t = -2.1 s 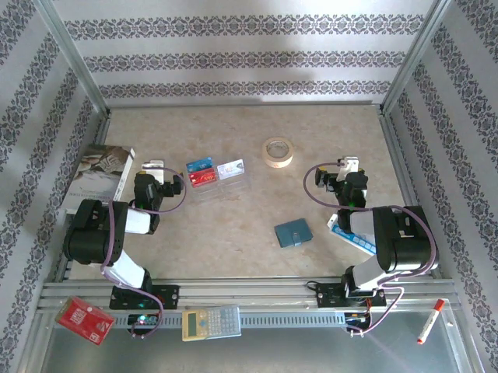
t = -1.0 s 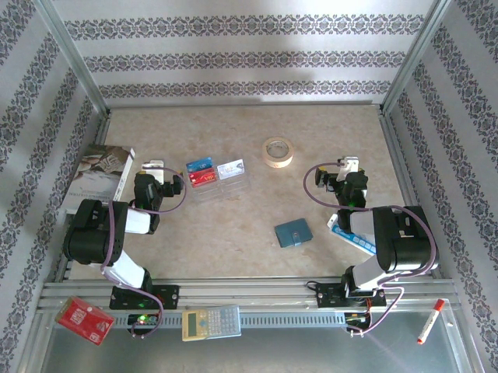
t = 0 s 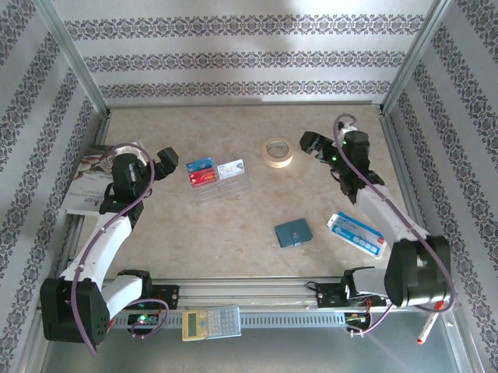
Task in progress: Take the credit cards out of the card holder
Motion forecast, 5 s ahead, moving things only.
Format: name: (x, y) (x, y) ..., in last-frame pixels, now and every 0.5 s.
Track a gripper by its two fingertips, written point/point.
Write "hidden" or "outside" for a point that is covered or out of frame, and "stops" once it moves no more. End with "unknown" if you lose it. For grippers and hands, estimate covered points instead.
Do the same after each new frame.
teal card holder wallet: (293, 232) (293, 232) (293, 232) (293, 232) (293, 232) (293, 232) (278, 222) (258, 208) (258, 208) (261, 211) (269, 220)
clear acrylic card stand: (219, 180) (219, 180) (219, 179) (221, 174) (223, 169) stops
blue card: (199, 165) (199, 165) (200, 163) (204, 158) (205, 153) stops
red card: (202, 177) (202, 177) (204, 176) (206, 170) (207, 165) stops
robot's left gripper: (150, 162)/(172, 151) (179, 187)/(191, 170) (187, 180)/(199, 165) (192, 166)/(204, 151) (190, 164)/(203, 149) (177, 171)/(196, 160) (178, 171)/(197, 160) (183, 174)/(203, 164) (179, 175)/(200, 166) (182, 177)/(204, 167) (208, 191)/(225, 186)
robot's right gripper: (305, 134)/(326, 143) (243, 159)/(258, 169) (234, 154)/(249, 163) (234, 152)/(249, 161) (249, 152)/(264, 163) (273, 198)/(296, 206) (267, 216)/(291, 224) (241, 201)/(264, 201) (229, 203)/(245, 201) (232, 209)/(248, 205) (258, 211)/(274, 209)

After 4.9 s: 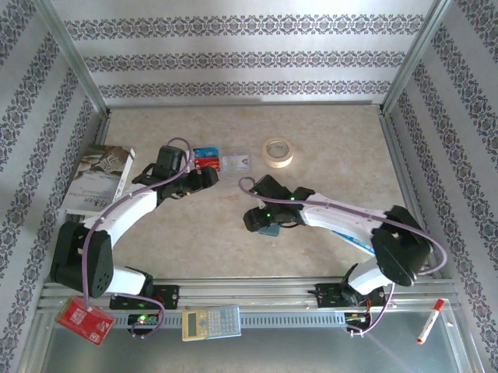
teal card holder wallet: (269, 220) (269, 220) (269, 220) (269, 218) (270, 214) (269, 214) (268, 212) (268, 212) (267, 212) (262, 211) (252, 213)
robot's left gripper: (198, 185)/(216, 178) (241, 216)/(253, 212) (258, 219)/(265, 217) (262, 219)/(266, 217) (264, 213)/(266, 212) (264, 212)/(265, 212) (263, 212)/(264, 212) (263, 212)/(264, 211) (258, 213)/(264, 210) (234, 195)/(250, 190) (234, 200)/(245, 195)
robot's right gripper: (249, 221)/(265, 215) (277, 213)/(283, 215) (278, 215)/(281, 215) (277, 214)/(280, 214) (271, 203)/(276, 204) (268, 209)/(274, 210) (280, 210)/(280, 210) (283, 212)/(288, 214) (284, 212)/(284, 212) (271, 191)/(271, 191) (256, 194)/(257, 195)

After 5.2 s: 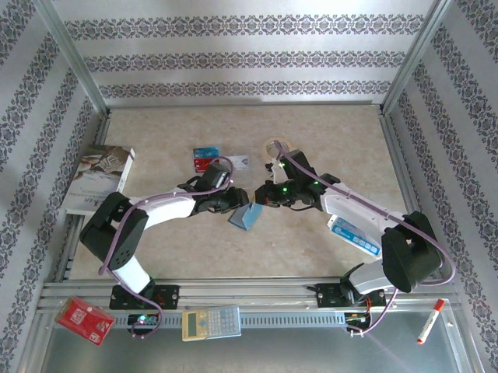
teal card holder wallet: (246, 214) (251, 212) (258, 213) (261, 213) stops
robot's left gripper: (241, 204)/(248, 201) (253, 206)/(259, 204) (262, 206)/(267, 205) (265, 208)/(268, 208) (265, 210)/(267, 209) (262, 208)/(266, 208) (248, 213)/(256, 211) (245, 215)/(251, 213) (249, 215)/(249, 215) (262, 208)/(262, 208) (268, 208)/(269, 207)
robot's right gripper: (254, 198)/(254, 198) (280, 203)/(280, 203) (288, 202)/(288, 202) (289, 201)/(298, 204) (274, 202)/(280, 203) (276, 217)/(280, 218) stops

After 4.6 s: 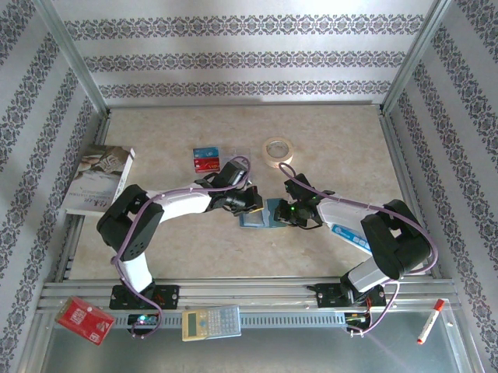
robot's left gripper: (263, 208)/(264, 207) (267, 208)/(270, 207) (258, 214)/(264, 211) (257, 212)/(264, 209) (258, 207)/(263, 206) (259, 206)/(261, 205) (259, 206)/(261, 205) (258, 206)/(262, 204) (251, 205)/(260, 201) (250, 205)/(260, 201) (241, 201)/(253, 196)
robot's right gripper: (276, 216)/(280, 218) (276, 216)/(280, 217) (275, 210)/(281, 212) (265, 207)/(273, 209) (264, 215)/(272, 216) (258, 214)/(266, 215) (257, 215)/(264, 217) (261, 215)/(265, 216) (267, 212)/(271, 213) (273, 211)/(279, 213) (273, 194)/(285, 193)

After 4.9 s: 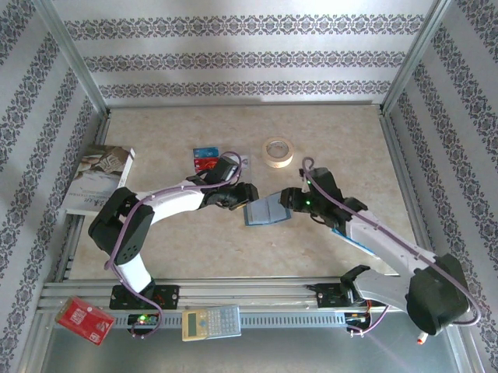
robot's left gripper: (247, 202)/(257, 198) (229, 204)/(240, 197) (233, 204)/(243, 198) (253, 203)/(257, 201) (257, 206)/(261, 204) (258, 205)/(261, 203) (258, 198)/(261, 197) (256, 206)/(257, 206) stops
robot's right gripper: (282, 194)/(293, 196) (258, 215)/(272, 213) (261, 216)/(271, 215) (264, 215)/(270, 215) (271, 212)/(278, 213) (294, 199)/(302, 200) (271, 197)/(275, 198) (269, 208)/(272, 209) stops

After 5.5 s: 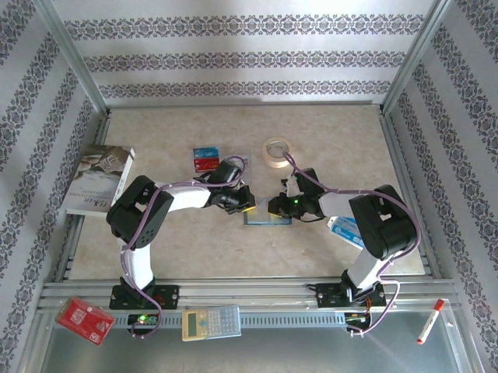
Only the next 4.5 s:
robot's left gripper: (254, 207)/(256, 206) (250, 204)/(251, 203) (253, 213)/(253, 213) (252, 213)/(253, 213) (251, 213)/(251, 213) (251, 213)/(252, 213) (251, 213)/(252, 212) (244, 205)/(252, 200) (232, 204)/(241, 198) (243, 213)/(249, 209)

